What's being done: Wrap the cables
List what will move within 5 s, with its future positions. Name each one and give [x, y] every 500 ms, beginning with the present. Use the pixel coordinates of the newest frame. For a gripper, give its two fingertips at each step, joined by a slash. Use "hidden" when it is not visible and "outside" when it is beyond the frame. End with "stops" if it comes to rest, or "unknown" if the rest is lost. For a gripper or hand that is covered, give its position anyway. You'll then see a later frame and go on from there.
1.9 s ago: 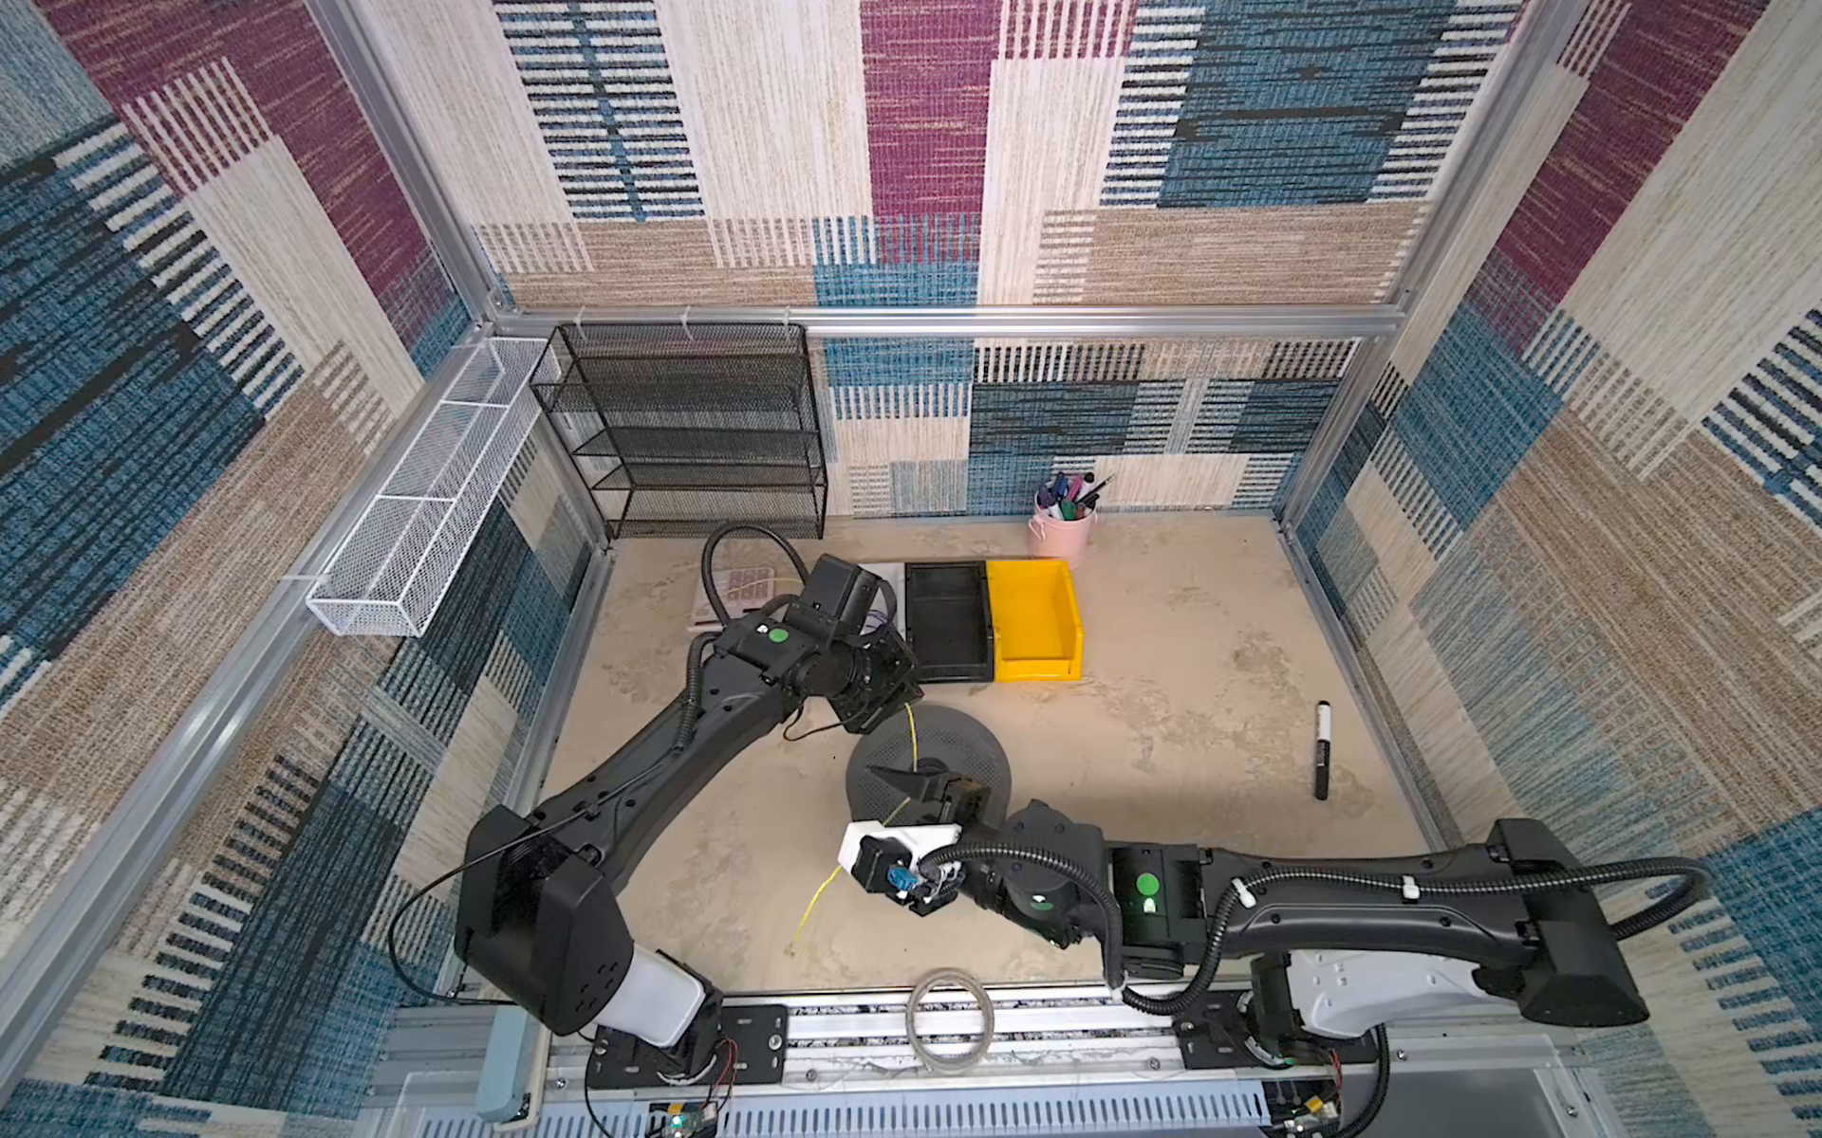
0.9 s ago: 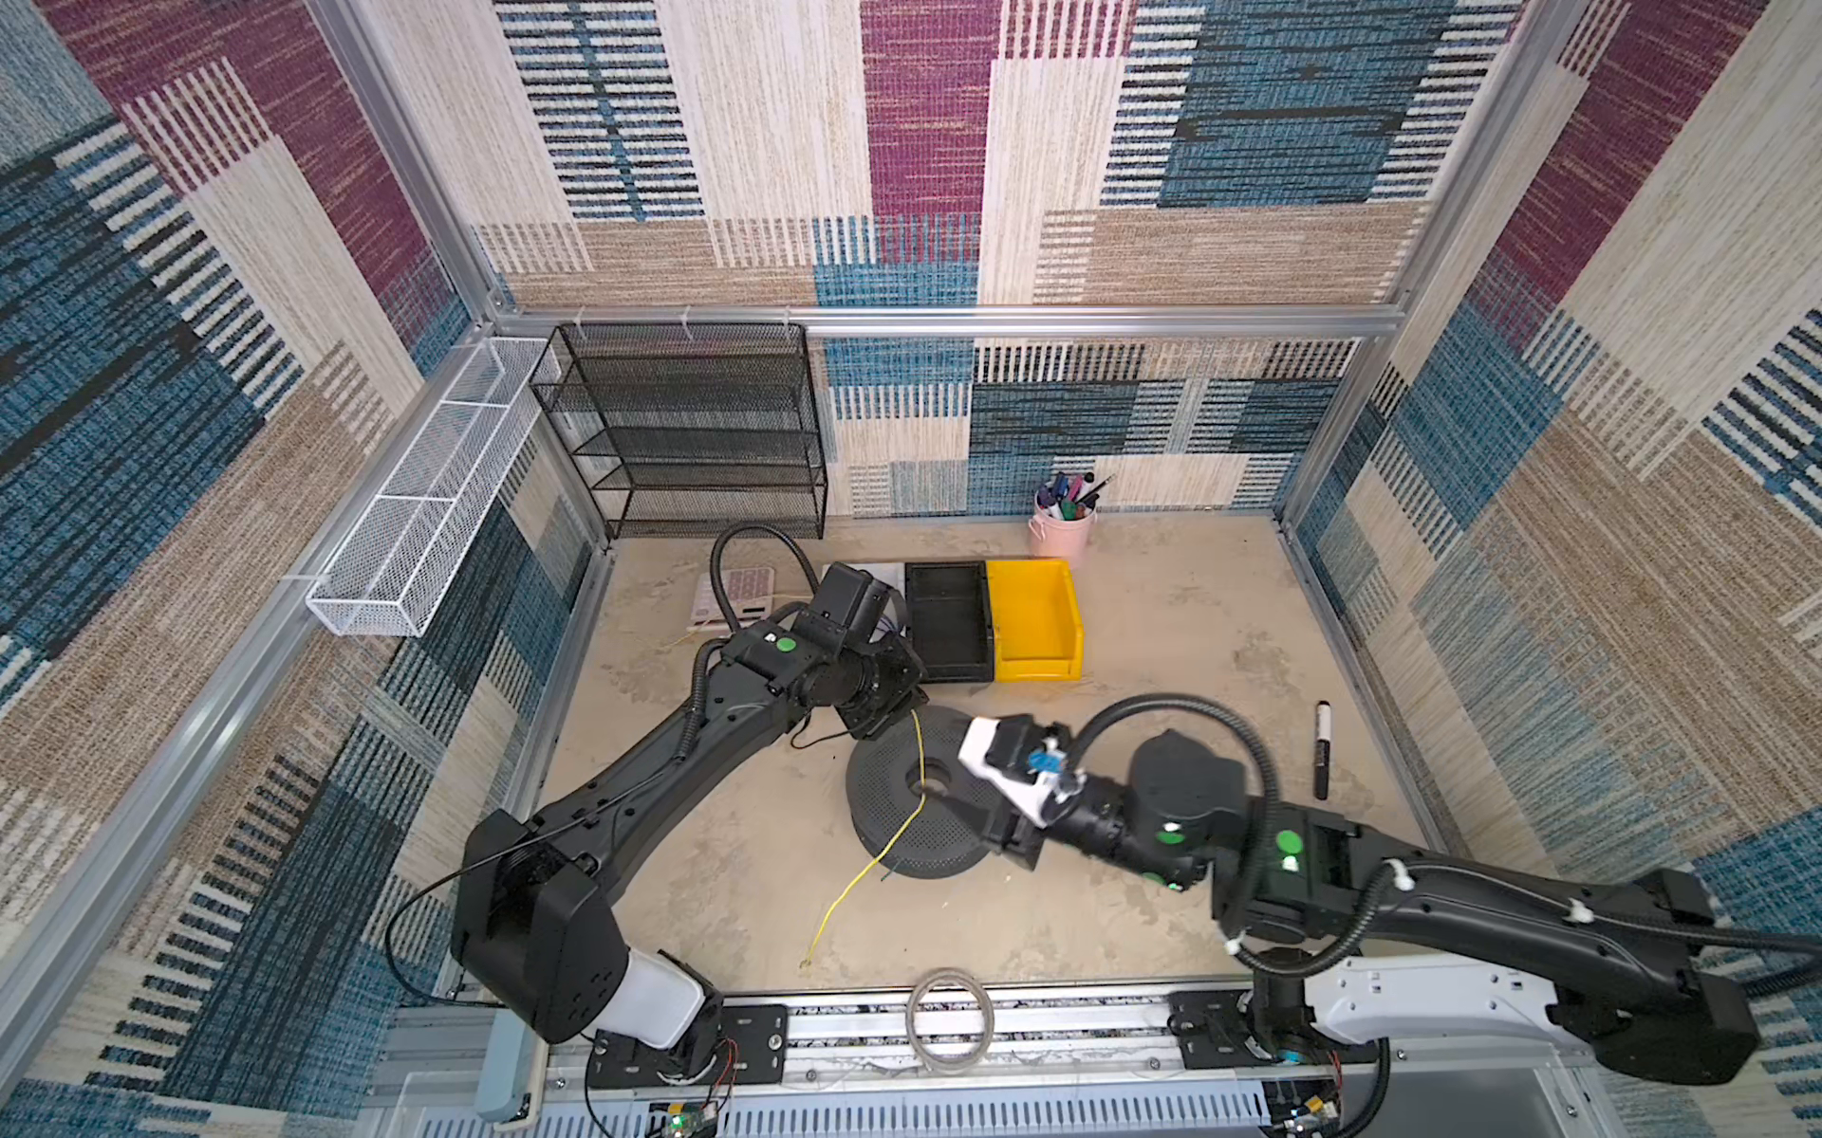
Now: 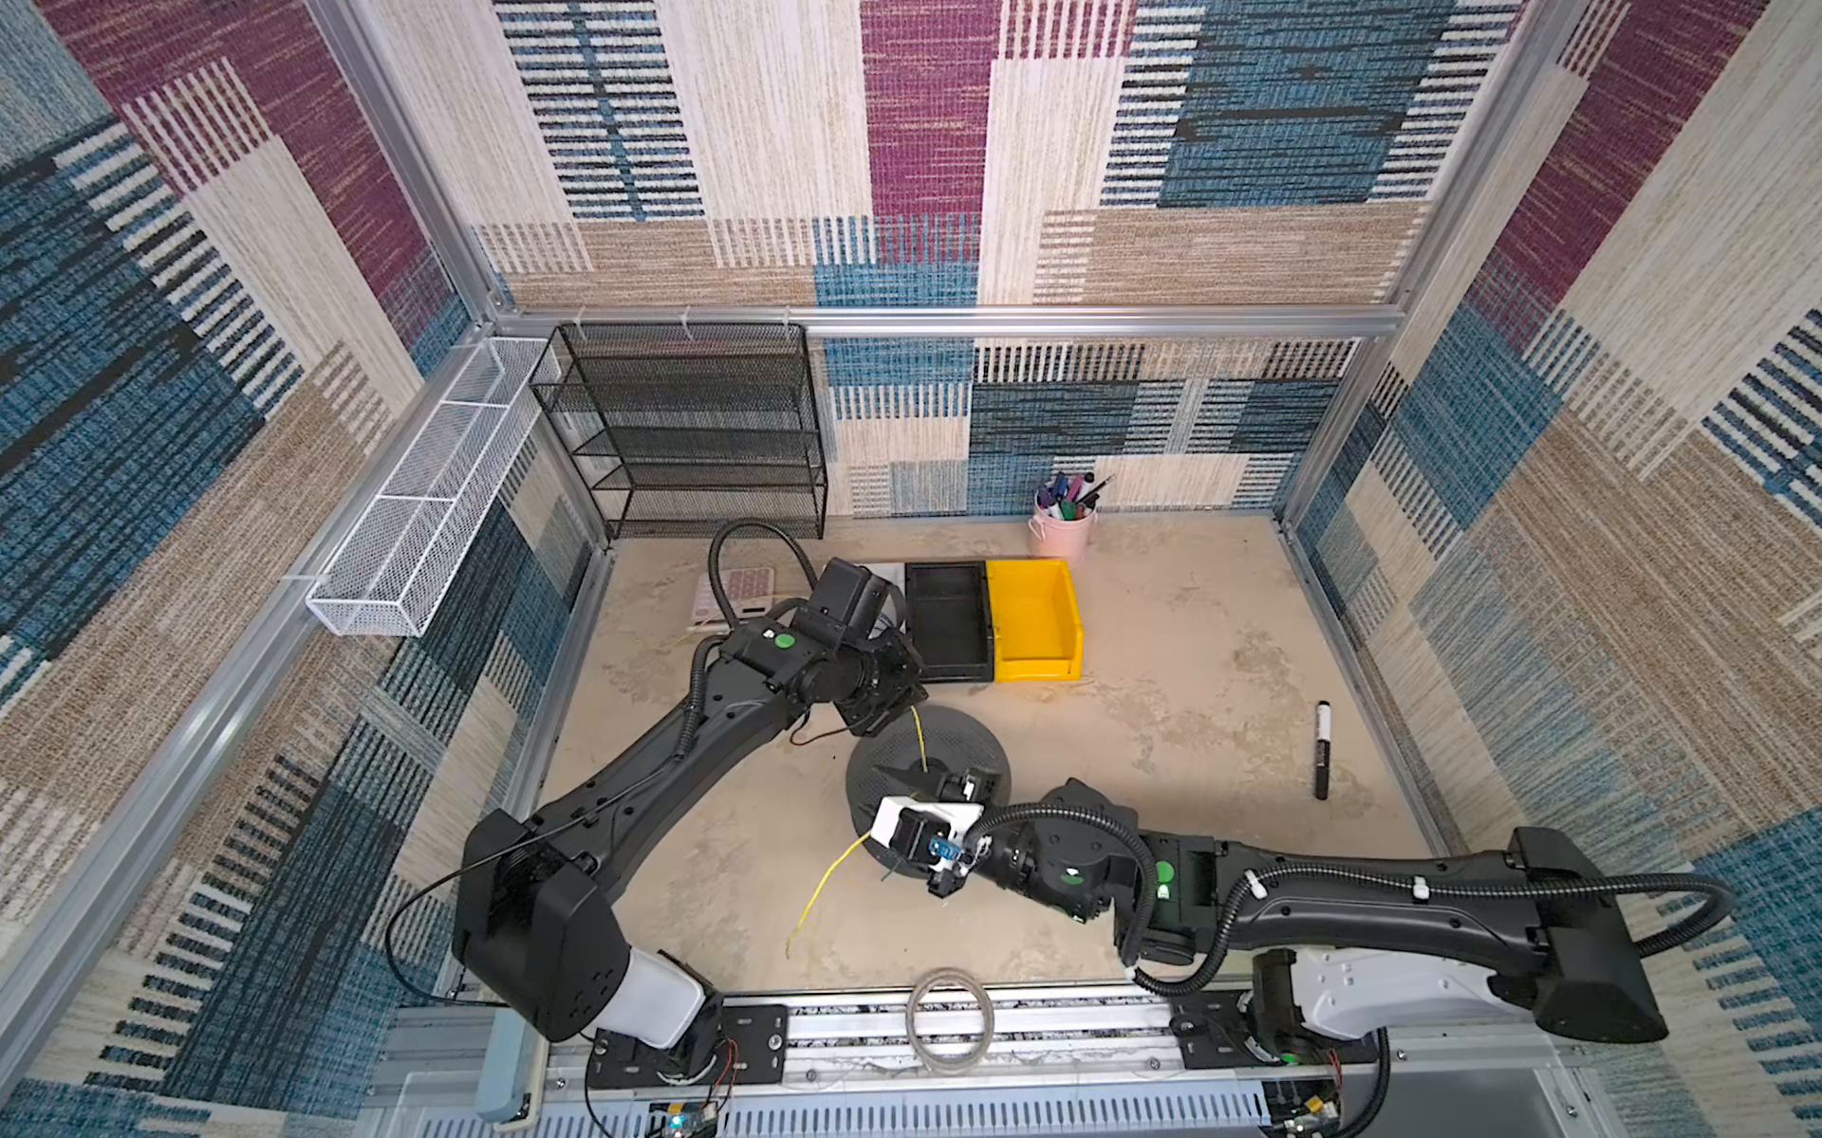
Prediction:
yellow cable: [914, 782] [888, 743] [983, 642] [963, 664] [894, 735] [886, 745] [878, 755] [836, 743] [856, 730] [932, 708] [947, 740]
robot's left gripper: [926, 695]/[927, 694] [929, 709]/[929, 708] [957, 714]/[958, 714] [929, 716]/[930, 716] [911, 712]/[912, 711] [903, 729]/[904, 729] [891, 736]/[892, 736] [874, 695]/[875, 694] [866, 686]/[866, 685] [866, 671]/[866, 670] [875, 710]/[876, 710]
robot's right gripper: [862, 804]/[875, 769] [915, 717]/[916, 714] [973, 642]/[974, 640] [1017, 606]/[1026, 599] [1039, 589]/[1045, 585] [1031, 575]/[1042, 566] [1046, 572]/[1048, 570] [1157, 556]/[1159, 555] [1164, 558]/[1164, 559] [1248, 552]/[1249, 552] [1200, 639]/[1201, 640]

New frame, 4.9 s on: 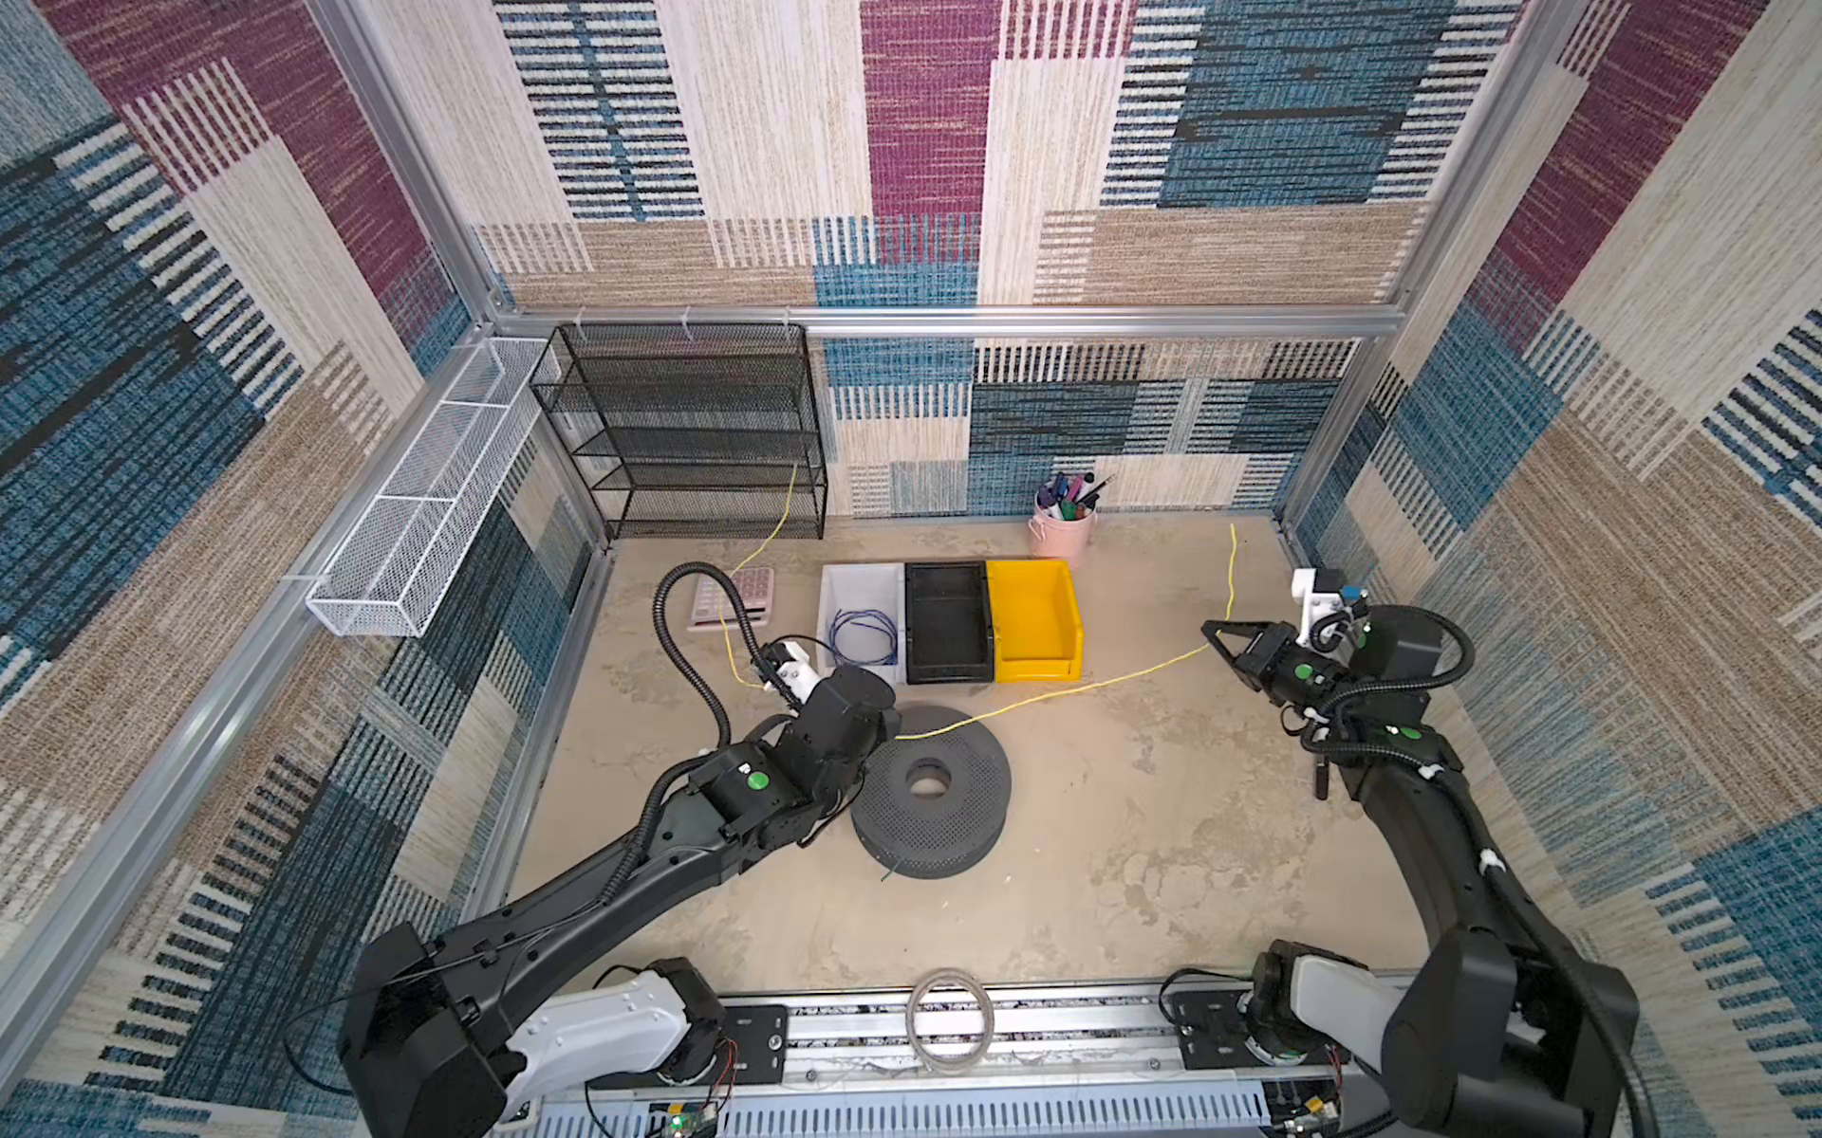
yellow cable: [937, 731] [991, 774] [1005, 814] [1048, 848] [1048, 858] [1048, 859] [1048, 859] [1039, 857] [1026, 856] [1002, 892] [996, 902]
robot's left gripper: [867, 695]/[868, 694] [903, 761]/[920, 747] [878, 781]/[930, 753] [849, 784]/[901, 763] [762, 726]/[809, 699] [756, 751]/[799, 723] [730, 759]/[773, 728] [720, 759]/[764, 729] [713, 762]/[757, 731] [703, 749]/[747, 717] [775, 789]/[815, 769]
robot's right gripper: [1211, 624]/[1211, 625] [1203, 631]/[1204, 632] [1196, 633]/[1206, 641] [1181, 584]/[1208, 593] [963, 605]/[991, 593] [847, 720]/[881, 699] [859, 737]/[895, 720] [846, 735]/[872, 724] [840, 735]/[856, 727] [836, 735]/[837, 735] [858, 739]/[869, 731]

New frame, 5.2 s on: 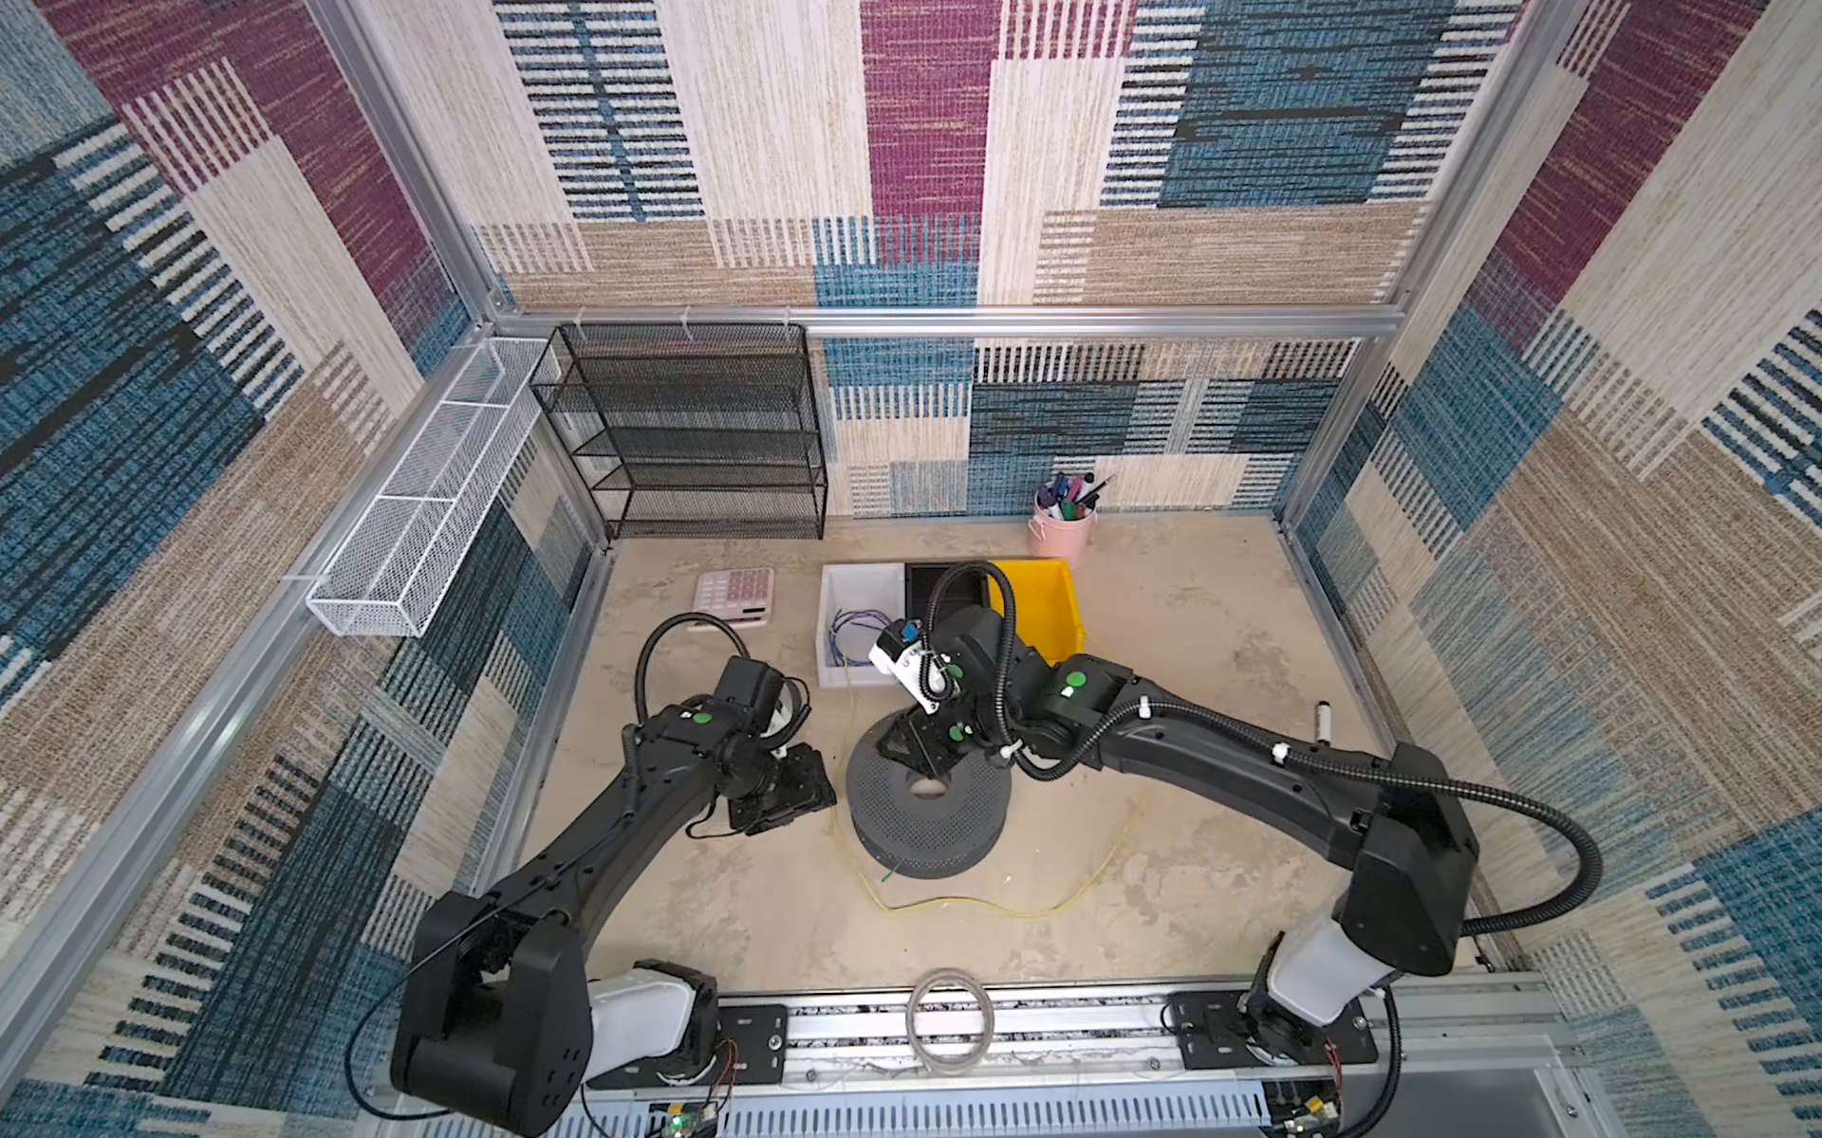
yellow cable: [996, 902] [996, 902] [988, 908] [965, 925] [928, 883] [935, 849] [961, 811] [972, 807] [975, 806] [967, 776] [967, 791]
robot's left gripper: [795, 816]/[835, 800] [806, 844]/[843, 833] [814, 850]/[835, 844] [820, 854]/[821, 853] [803, 819]/[804, 819] [855, 791]/[855, 790] [898, 751]/[899, 750] [902, 747]/[903, 746] [906, 747]/[907, 746] [864, 725]/[905, 690] [828, 668]/[872, 653]
robot's right gripper: [879, 749]/[893, 738] [887, 753]/[902, 741] [893, 752]/[908, 739] [897, 755]/[912, 741] [894, 760]/[914, 731] [906, 777]/[930, 729] [937, 778]/[965, 722] [915, 796]/[935, 749] [908, 768]/[908, 766] [925, 764]/[926, 762] [939, 792]/[939, 790]

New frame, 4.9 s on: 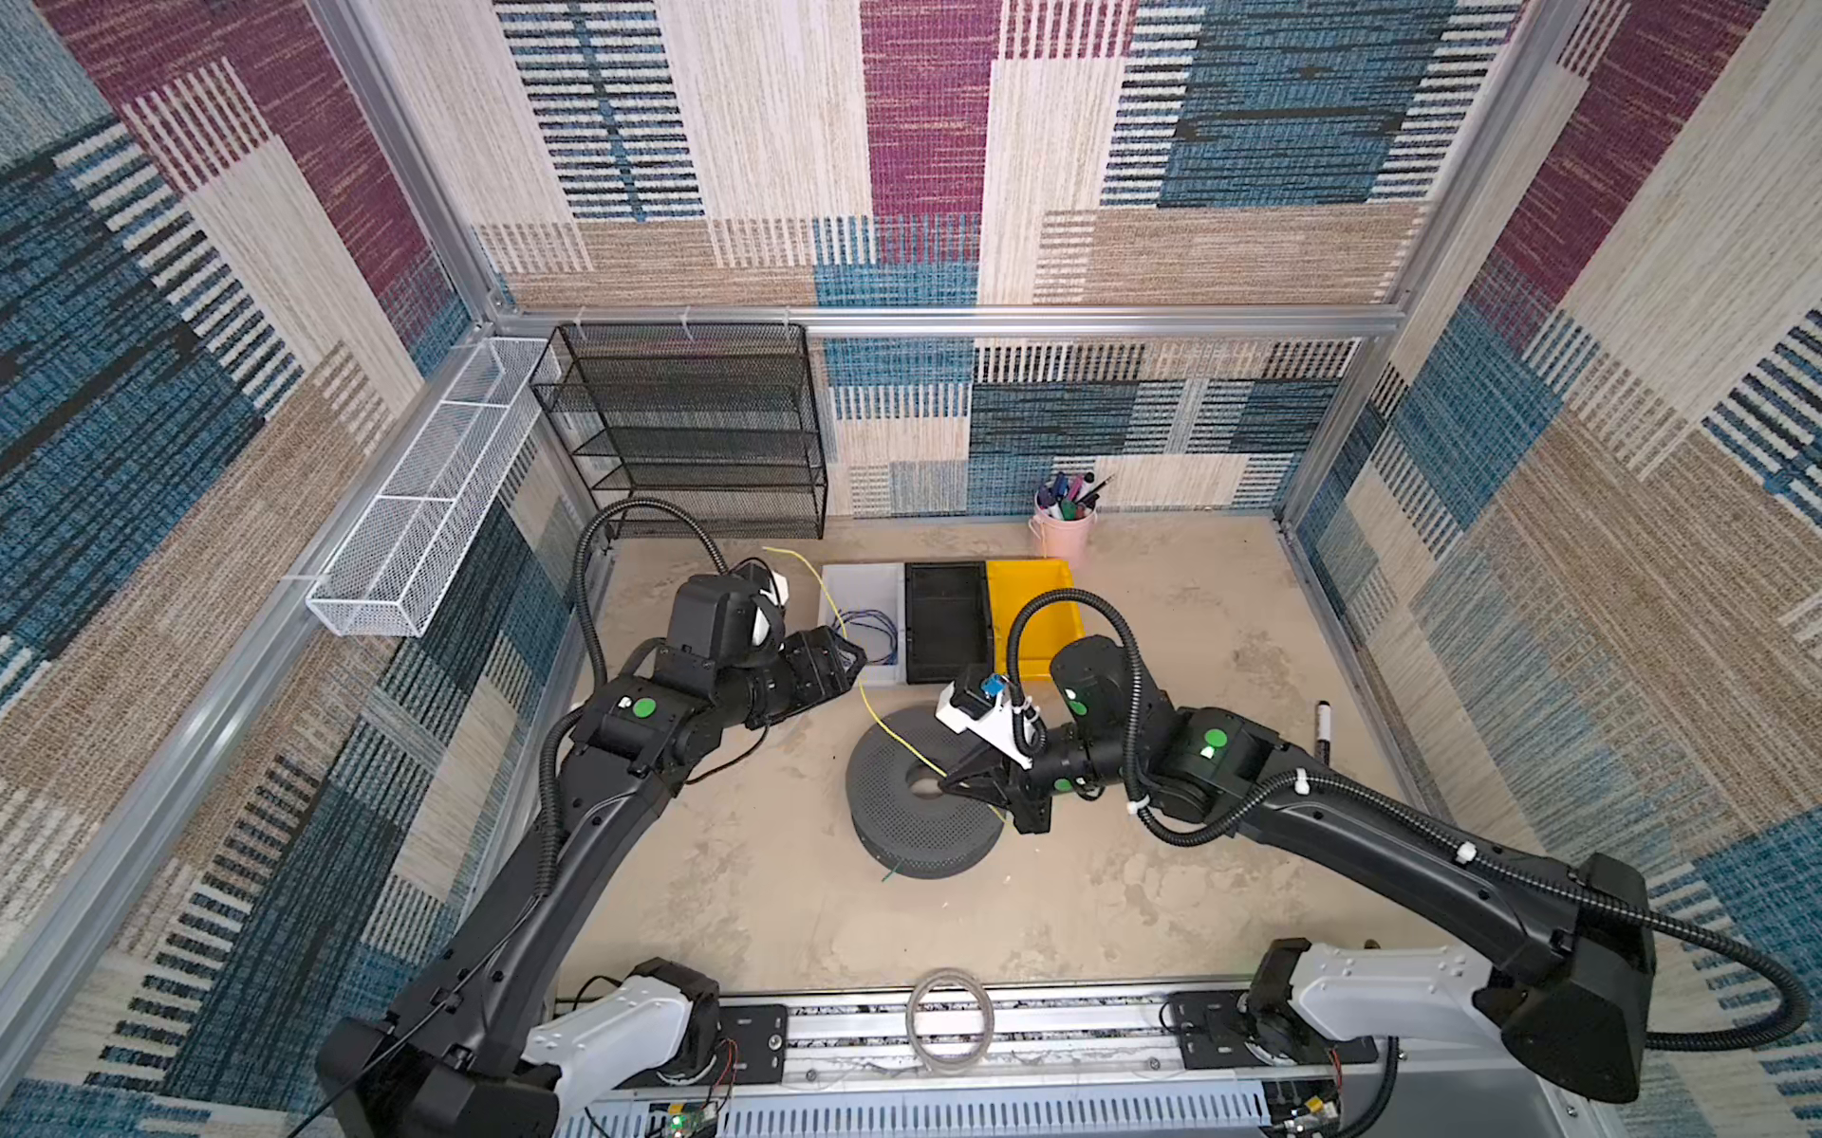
yellow cable: [965, 785] [972, 816] [996, 822] [1002, 822] [1008, 831] [1019, 831] [1030, 895] [1039, 922] [1043, 937] [1047, 953] [1061, 960]
robot's left gripper: [822, 677]/[865, 657] [808, 630]/[847, 616] [826, 613]/[828, 612] [817, 664]/[856, 636] [847, 627]/[876, 606] [854, 619]/[854, 618] [860, 673]/[861, 672] [865, 698]/[866, 697] [873, 699]/[874, 699] [832, 692]/[869, 671] [744, 702]/[792, 676]
robot's right gripper: [941, 786]/[941, 784] [947, 819]/[947, 817] [970, 822]/[971, 820] [979, 821]/[979, 819] [978, 833]/[979, 831] [991, 834]/[992, 831] [962, 816]/[986, 764] [886, 780]/[907, 737] [873, 775]/[877, 768] [886, 793]/[886, 792] [916, 799]/[916, 798]

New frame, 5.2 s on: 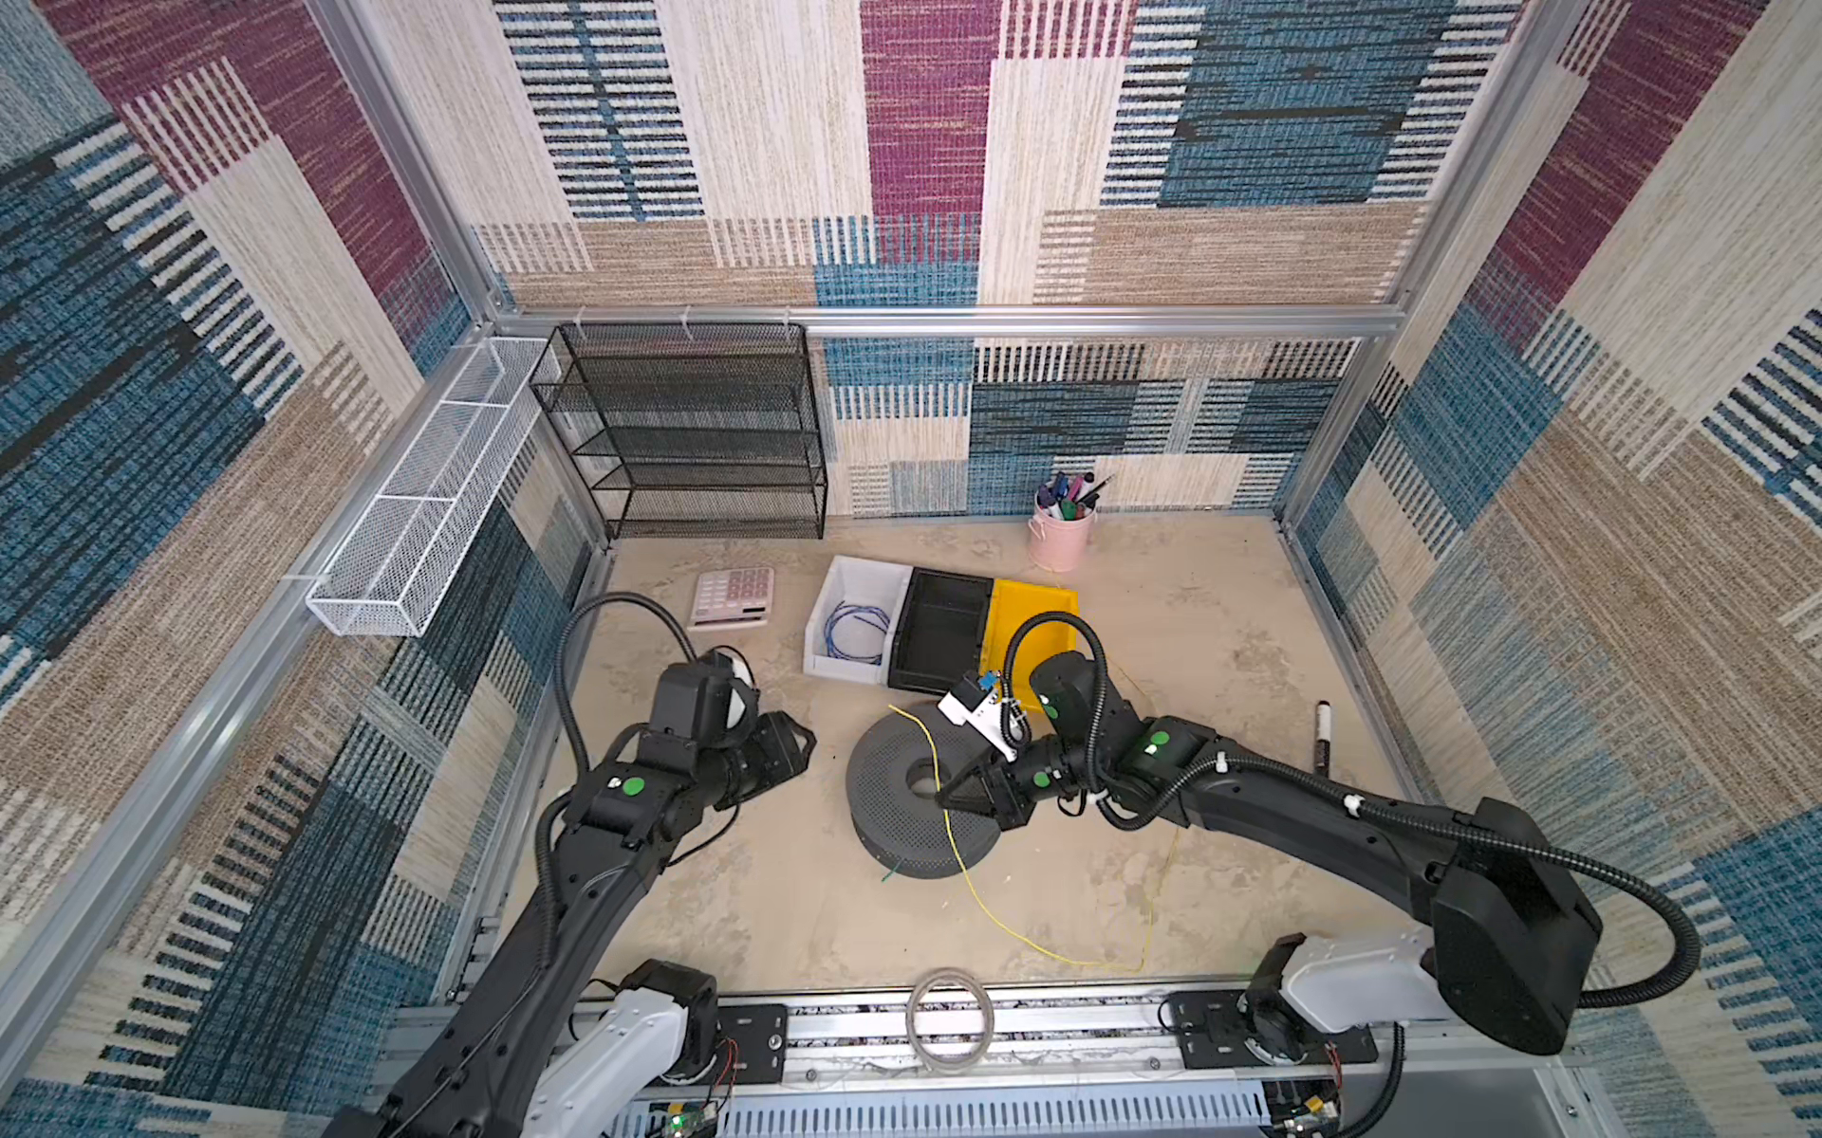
yellow cable: [1068, 962] [1068, 962] [1068, 962] [1072, 961] [1082, 960] [1093, 964] [1083, 999] [1058, 1019] [1035, 1033] [1023, 1038] [1019, 1038]
dark grey spool: [928, 788] [928, 788] [930, 782] [908, 760] [862, 739] [868, 757] [876, 757] [880, 776] stops
robot's left gripper: [783, 755]/[814, 739] [842, 813]/[868, 794] [893, 778]/[895, 777] [875, 732]/[877, 731] [862, 711]/[864, 710] [888, 713]/[891, 713] [881, 707]/[917, 697] [776, 722]/[814, 710] [802, 751]/[846, 735] [824, 728]/[868, 712] [832, 742]/[871, 729]
robot's right gripper: [938, 800]/[939, 800] [938, 796]/[938, 796] [939, 798]/[939, 797] [955, 792]/[955, 791] [980, 782]/[981, 781] [992, 790]/[992, 789] [967, 800]/[967, 799] [904, 829]/[905, 828] [888, 806]/[888, 806] [870, 808]/[870, 808] [867, 808]/[868, 808]

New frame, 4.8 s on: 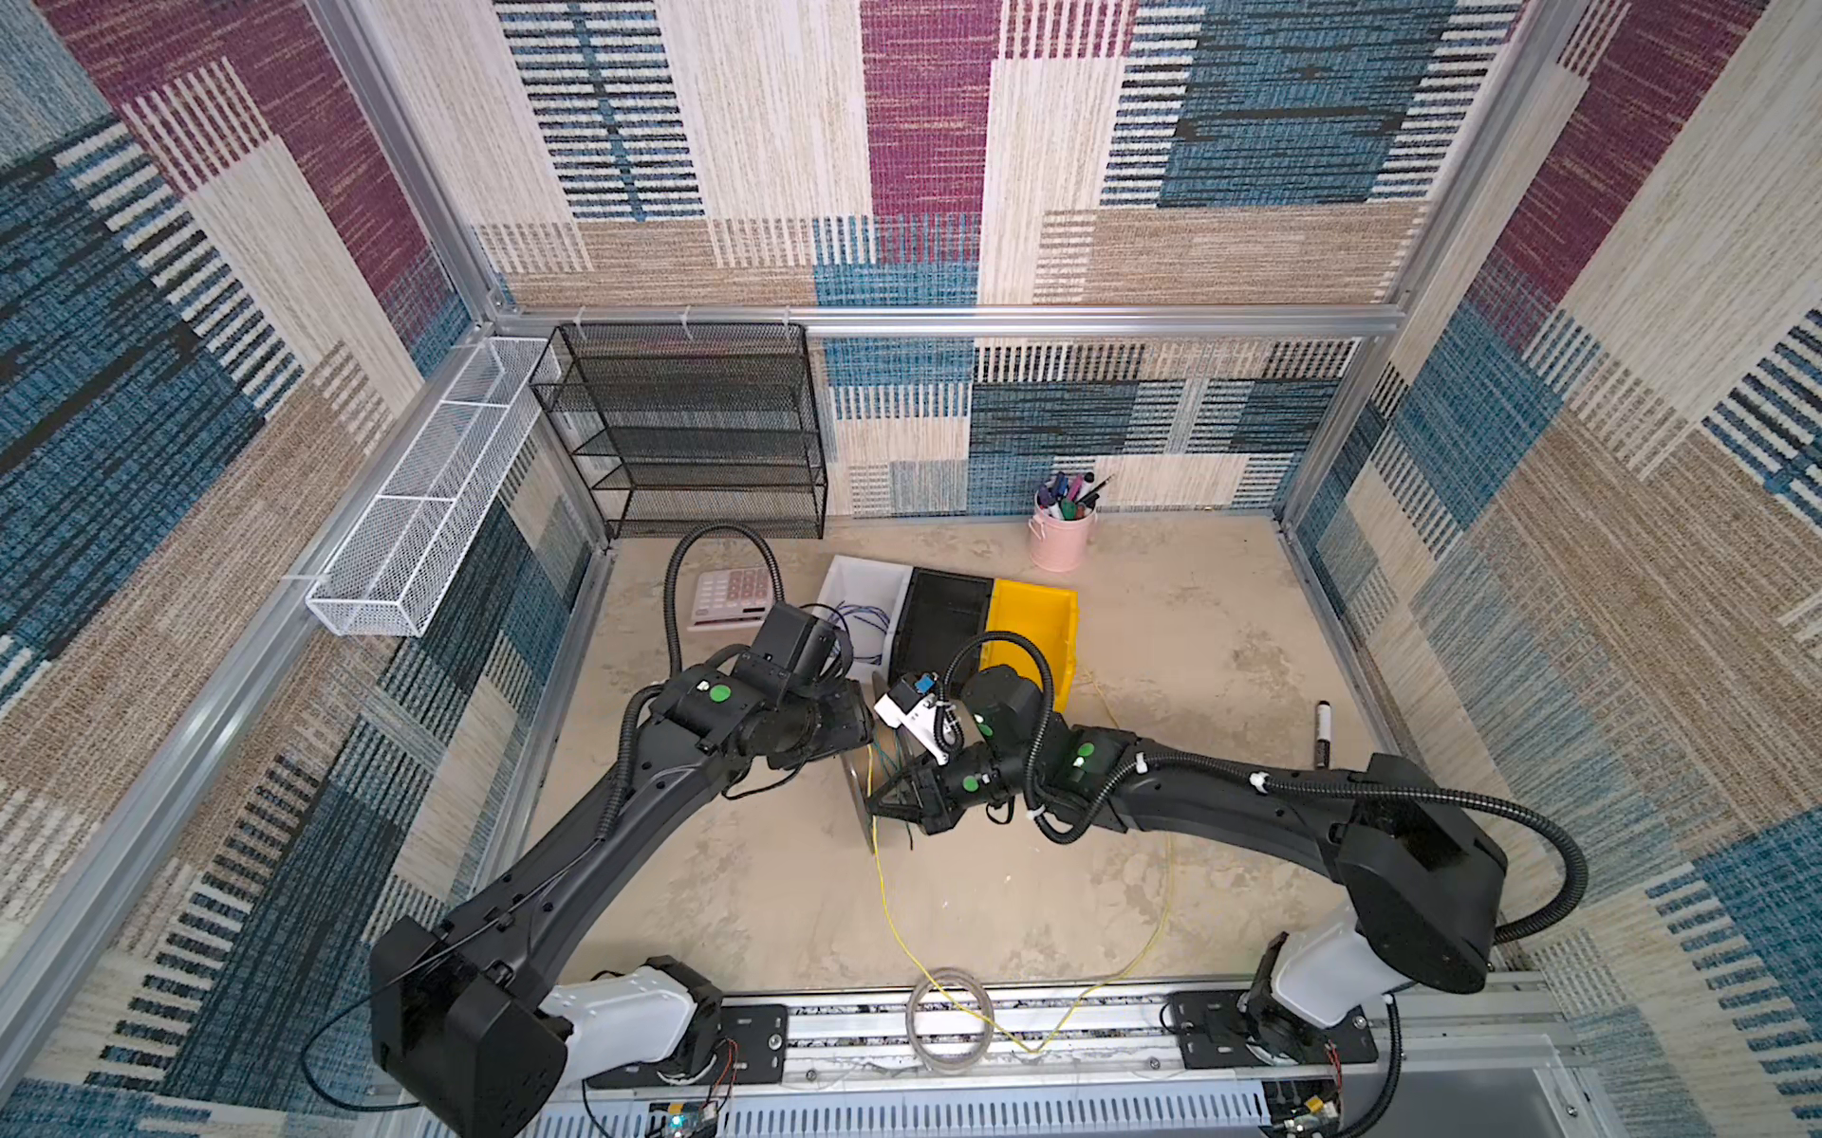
yellow cable: [1019, 1038] [1020, 1036] [1015, 1029] [978, 1036] [946, 981] [926, 952] [931, 945] [954, 785] [988, 686] [973, 686] [994, 666]
dark grey spool: [885, 780] [884, 775] [876, 767] [876, 746] [884, 662] [885, 639] [874, 626] [848, 623] [868, 711] [896, 780] [894, 768]
robot's left gripper: [828, 736]/[872, 722] [838, 740]/[862, 732] [844, 732]/[846, 731] [833, 711]/[836, 710] [842, 637]/[845, 636] [839, 622]/[842, 621] [829, 614]/[832, 613] [797, 616]/[799, 615] [821, 691]/[823, 691] [862, 758]/[864, 759] [872, 727]/[875, 729]
robot's right gripper: [867, 807]/[868, 807] [865, 810]/[866, 810] [855, 804]/[856, 803] [890, 826]/[902, 794] [950, 928]/[947, 888] [934, 1000]/[918, 950] [933, 982]/[933, 981] [1001, 798]/[1002, 798] [1006, 680]/[1007, 680] [989, 658]/[990, 658] [978, 656]/[979, 655]

